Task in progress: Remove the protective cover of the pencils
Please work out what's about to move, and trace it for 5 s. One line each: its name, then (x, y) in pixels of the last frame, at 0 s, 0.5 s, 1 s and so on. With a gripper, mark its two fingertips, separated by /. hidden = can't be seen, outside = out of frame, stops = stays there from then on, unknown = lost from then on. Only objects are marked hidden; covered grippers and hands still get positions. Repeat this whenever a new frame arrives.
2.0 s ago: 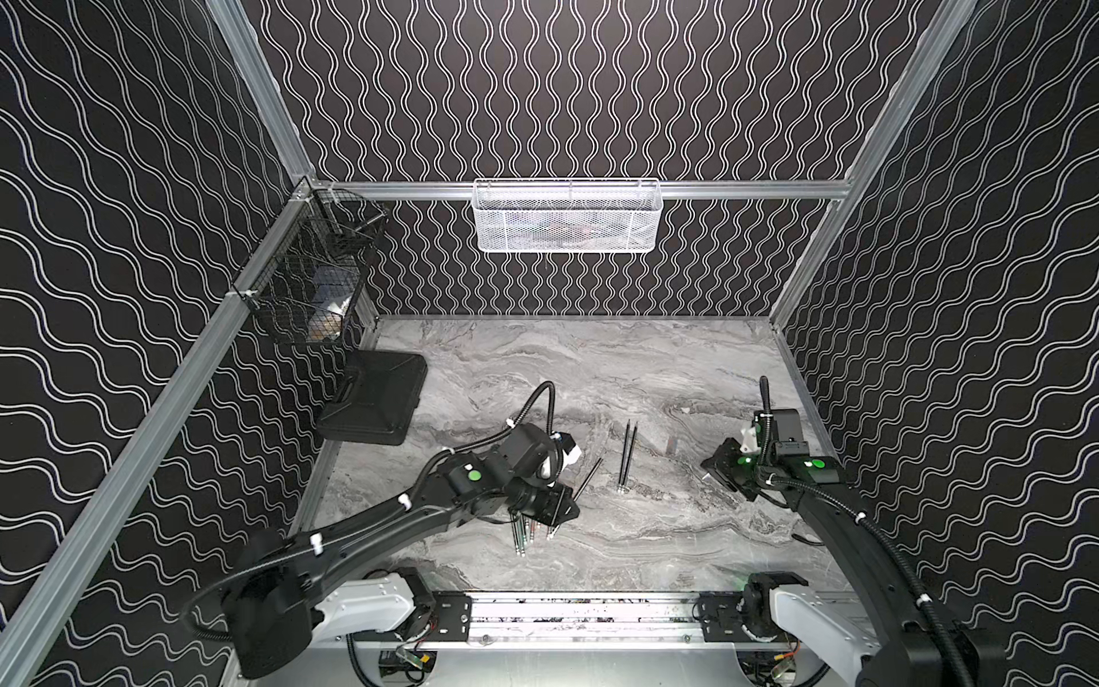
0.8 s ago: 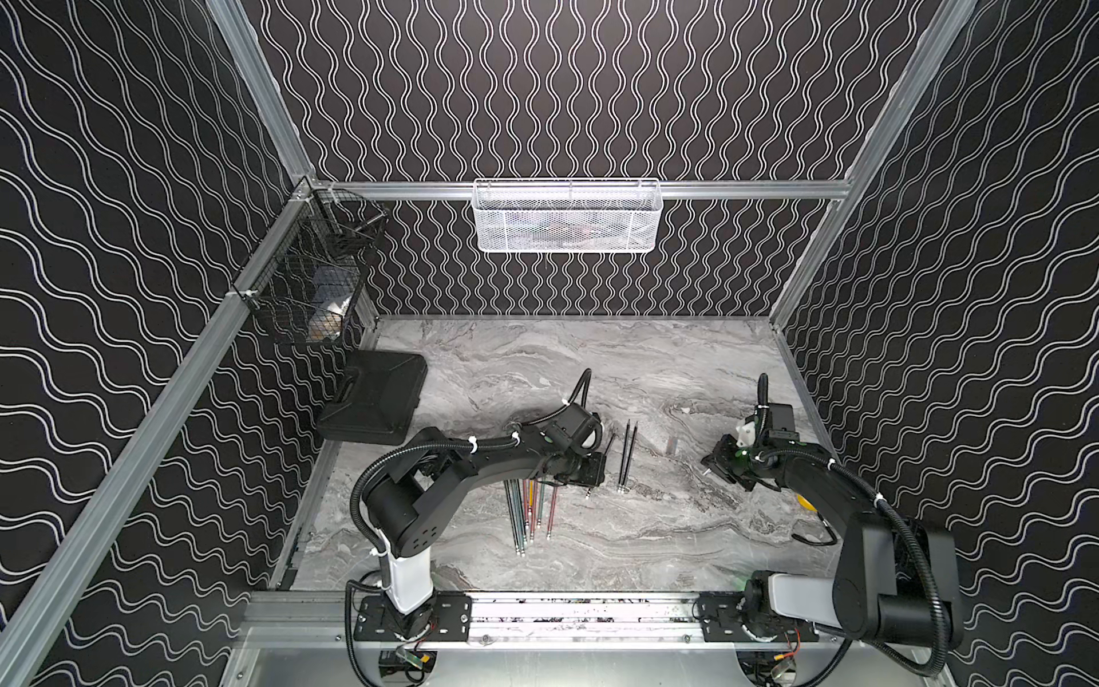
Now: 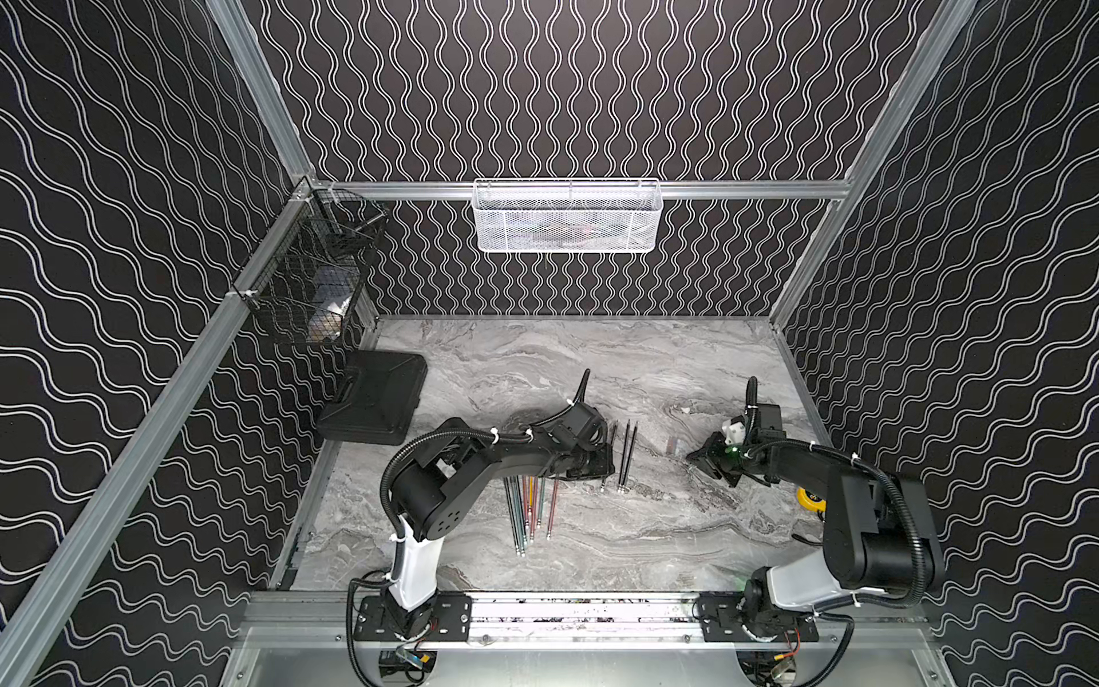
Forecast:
robot's left gripper: (611, 469)/(613, 469) (609, 466)/(615, 466) (611, 444)/(618, 443) (568, 457)/(575, 457) (531, 493)/(539, 493) (535, 508)/(544, 509) (550, 510)/(561, 513) (526, 490)/(538, 491) (501, 497)/(513, 499) (493, 509)/(505, 512) (508, 518)/(520, 522)
robot's right gripper: (689, 459)/(690, 461) (688, 460)/(690, 463) (685, 456)/(689, 461) (685, 451)/(689, 456) (693, 454)/(698, 460) (690, 479)/(695, 485) (671, 480)/(677, 484) (580, 469)/(589, 471) (550, 464)/(559, 466) (558, 469)/(561, 470) (571, 461)/(573, 462)

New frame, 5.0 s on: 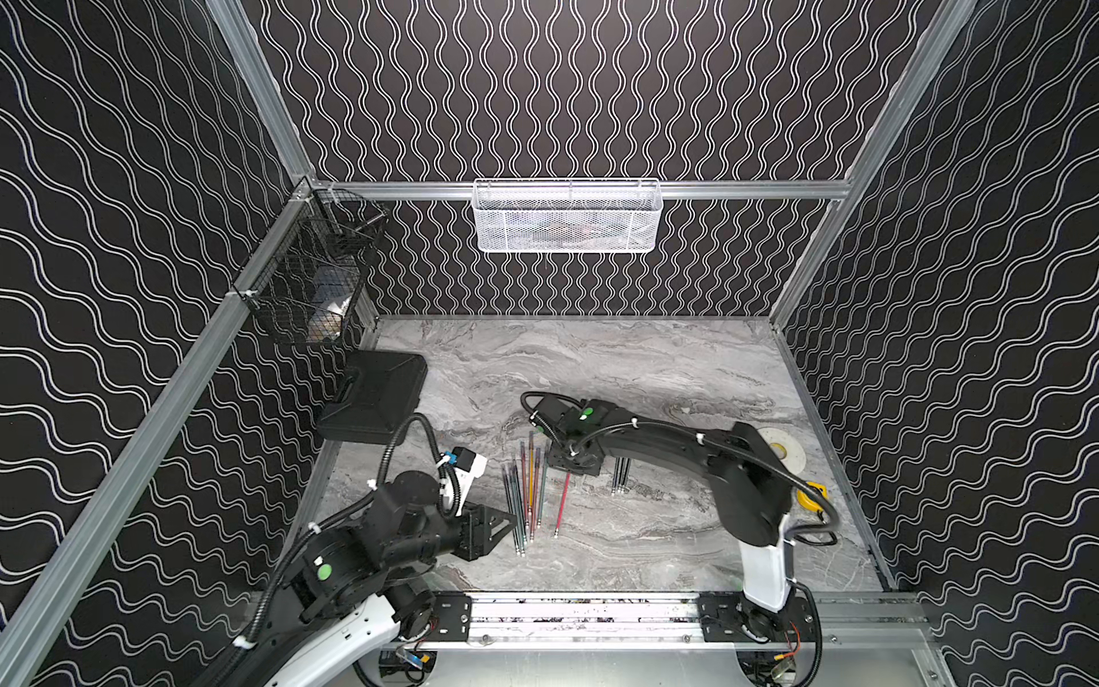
red pencil: (563, 496) (574, 503) (584, 510) (594, 517) (585, 506) (576, 496) (579, 507) (581, 507) (585, 500) (588, 497) (582, 506)
clear pinkish pencil cap: hidden hidden hidden (599, 474) (596, 466) (597, 461) (603, 475) (607, 474) (618, 461) (633, 448) (665, 437)
robot's left gripper: (504, 517)/(517, 521) (554, 524)/(565, 525) (589, 532)/(601, 536) (596, 534)/(605, 537) (591, 528)/(593, 529) (564, 530)/(566, 532) (564, 541)/(565, 543) stops
robot's right gripper: (570, 464)/(572, 464) (605, 461)/(607, 461) (602, 467)/(604, 467) (600, 469)/(601, 469) (596, 470)/(602, 473) (619, 469)/(630, 472) (597, 474)/(606, 475) (591, 471)/(595, 472) (597, 469)/(599, 470) (621, 434)/(622, 435) (651, 423)/(653, 424)

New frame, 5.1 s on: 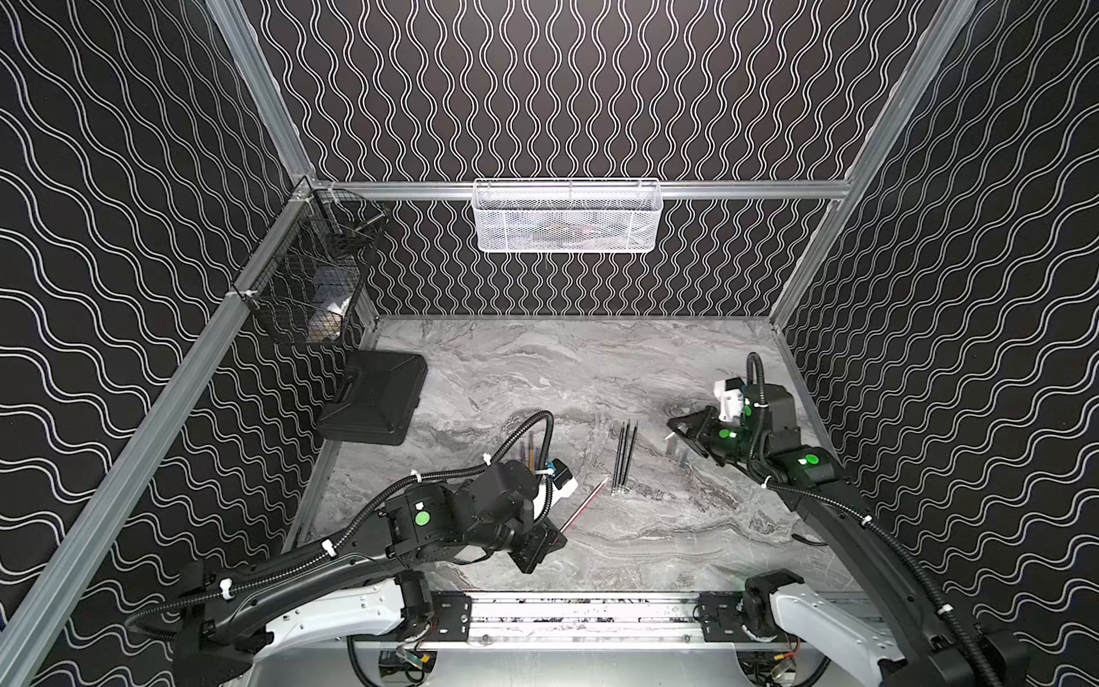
red pencil: (580, 508) (580, 510) (582, 510) (582, 510) (583, 510) (584, 510) (586, 495) (589, 471) (603, 462) (610, 460) (613, 460)
clear pinkish pencil cap: (671, 435) (694, 462) (694, 467) (689, 465) stops
robot's left gripper: (563, 541)/(565, 543) (564, 542)/(566, 544) (564, 543)/(566, 545) (564, 543)/(566, 545) (565, 544)/(567, 546) (565, 545)/(567, 547) (565, 542)/(567, 544) (586, 494)/(589, 495) (601, 475)/(603, 475) (606, 470)/(608, 470) (600, 464)/(611, 465)
robot's right gripper: (669, 424)/(671, 425) (700, 455)/(702, 457) (699, 464)/(700, 465) (692, 461)/(694, 463) (689, 458)/(693, 462) (685, 453)/(690, 458) (684, 444)/(690, 450) (684, 468)/(688, 473) stops

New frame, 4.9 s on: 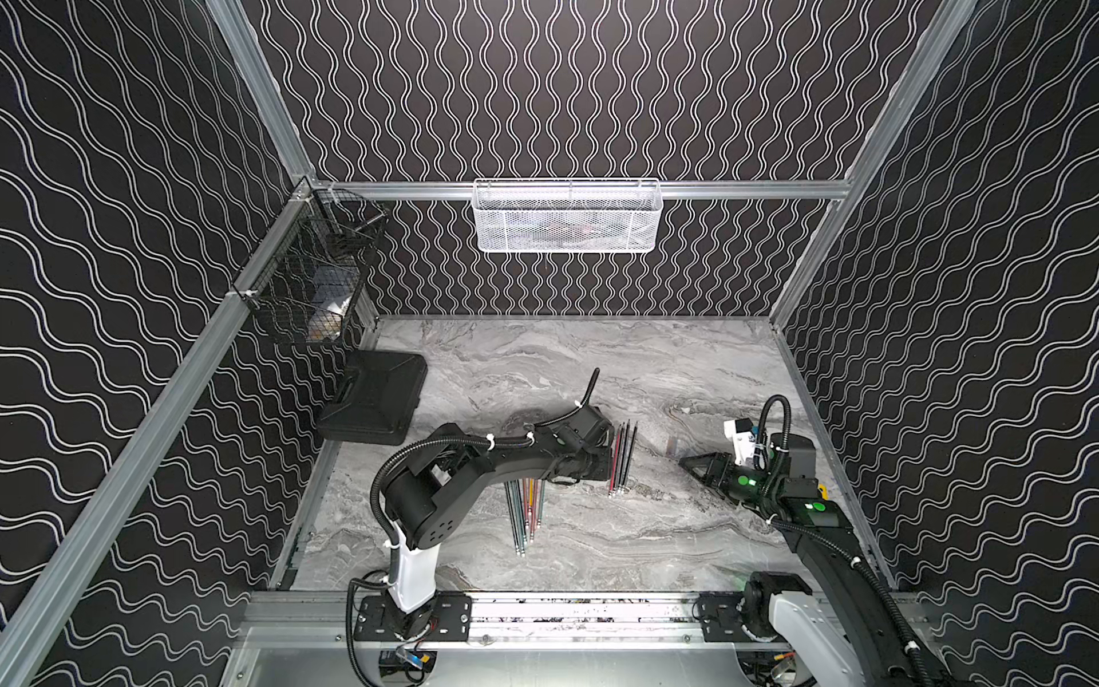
green pencil: (543, 483) (543, 483) (543, 483) (543, 483) (543, 483) (543, 483) (560, 485) (586, 489) (621, 500) (636, 514) (633, 518)
clear greenish pencil cap: hidden hidden (546, 447) (546, 447) hidden hidden hidden hidden hidden (646, 471) (642, 474)
robot's left gripper: (600, 467)/(610, 467) (579, 457)/(589, 457) (529, 453)/(541, 456) (479, 461)/(522, 477) (474, 466)/(516, 483) (469, 467)/(507, 486) (475, 470)/(506, 485) (495, 476)/(524, 490) (566, 506)/(586, 517) (608, 516)/(629, 528) (613, 515)/(635, 527)
robot's right gripper: (681, 462)/(685, 465) (680, 462)/(685, 466) (664, 453)/(669, 456) (571, 452)/(579, 454) (542, 449)/(551, 450) (546, 451)/(552, 451) (565, 456)/(566, 456) (587, 436)/(589, 437) (635, 449)/(636, 449) (649, 457)/(651, 458) (643, 461)/(644, 462)

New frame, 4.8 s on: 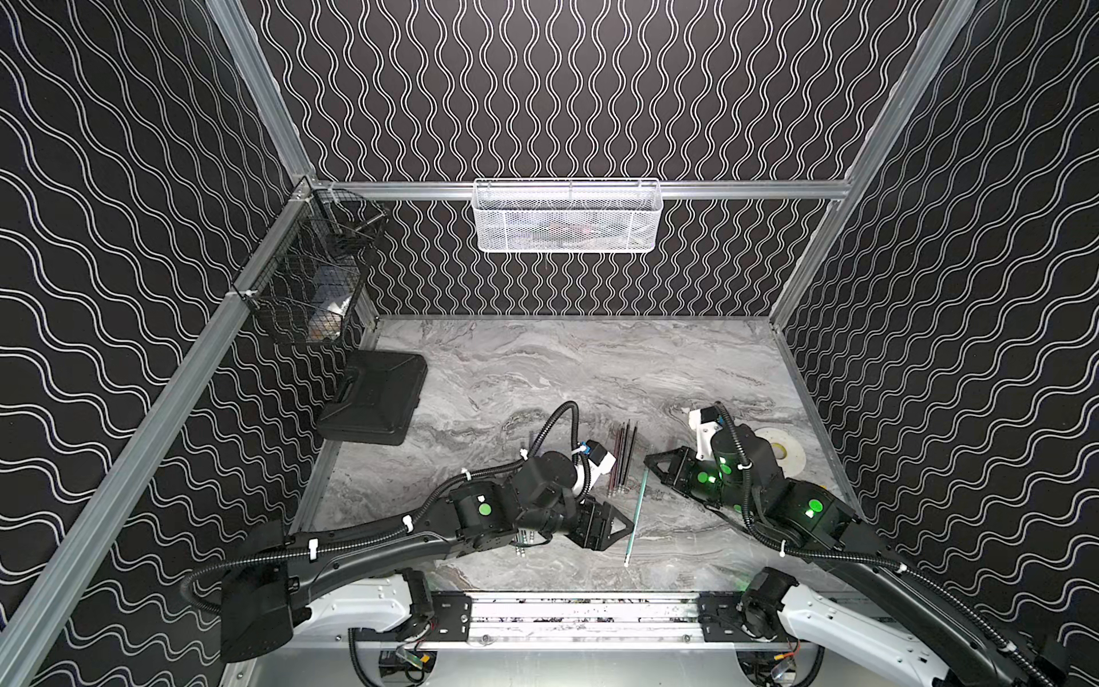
green pencil: (635, 519) (630, 515) (629, 508) (626, 499) (611, 480) (601, 498) (601, 503) stops
clear greenish pencil cap: (646, 474) (639, 472) (641, 466) (642, 459) (632, 443) (627, 463) (629, 469) (630, 469) (630, 471) stops
robot's left gripper: (611, 516)/(633, 528) (615, 516)/(636, 528) (622, 522)/(636, 529) (629, 528)/(629, 528) (597, 515)/(600, 516) (577, 540)/(579, 542) stops
robot's right gripper: (648, 460)/(649, 461) (641, 460)/(642, 461) (644, 455)/(645, 456) (647, 453)/(648, 454) (662, 455)/(672, 462) (624, 470)/(633, 474) (628, 470)/(635, 474) (638, 468)/(644, 472) (641, 466)/(646, 469) (626, 469)/(631, 473) (615, 471)/(619, 475)

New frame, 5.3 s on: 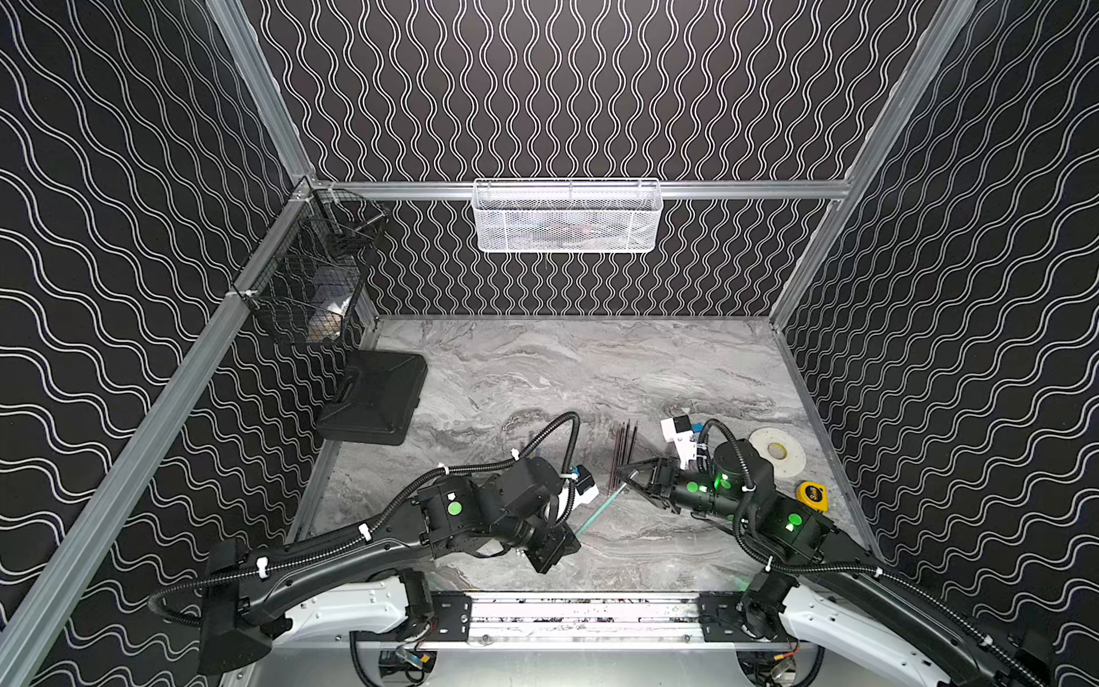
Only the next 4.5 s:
green pencil: (599, 510) (606, 508) (609, 502) (611, 502) (607, 511) (600, 502) (595, 470) (597, 454) (602, 458) (607, 461)
clear greenish pencil cap: (630, 477) (635, 476) (638, 470) (643, 462) (656, 449) (676, 456) (703, 473) (705, 483) stops
robot's left gripper: (577, 546)/(578, 548) (582, 545)/(584, 547) (586, 538)/(588, 540) (592, 531)/(593, 533) (581, 548)/(583, 550) (579, 541)/(580, 543) (587, 492)/(589, 492) (594, 480)/(596, 480) (597, 477)/(599, 477) (594, 472)/(603, 472)
robot's right gripper: (616, 471)/(619, 474) (624, 469)/(625, 470) (627, 459)/(628, 460) (634, 453)/(635, 454) (652, 432)/(654, 434) (675, 436)/(676, 437) (710, 465)/(711, 466) (704, 474)/(705, 476) stops

